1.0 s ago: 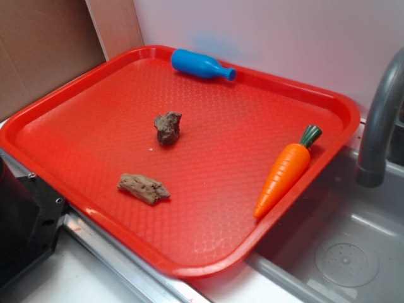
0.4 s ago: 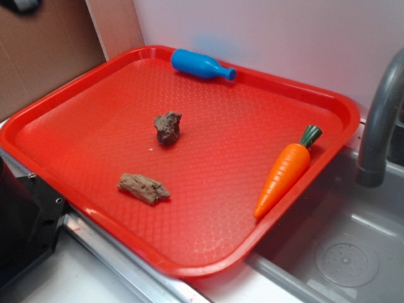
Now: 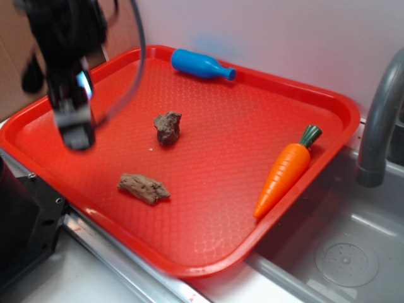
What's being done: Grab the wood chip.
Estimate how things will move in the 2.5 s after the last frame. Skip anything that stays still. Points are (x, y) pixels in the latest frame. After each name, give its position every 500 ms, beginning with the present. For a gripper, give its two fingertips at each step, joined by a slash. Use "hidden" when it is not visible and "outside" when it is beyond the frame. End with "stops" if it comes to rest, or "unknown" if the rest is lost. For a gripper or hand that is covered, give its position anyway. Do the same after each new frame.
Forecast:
light brown wood chip: (144, 188) (144, 188) (144, 186) (145, 183) (122, 135) (70, 36)
robot's right gripper: (94, 104)/(93, 142) (139, 166)/(126, 211) (163, 177)/(150, 217) (155, 186)/(148, 210) (133, 156)/(132, 176) (78, 30)/(92, 35)

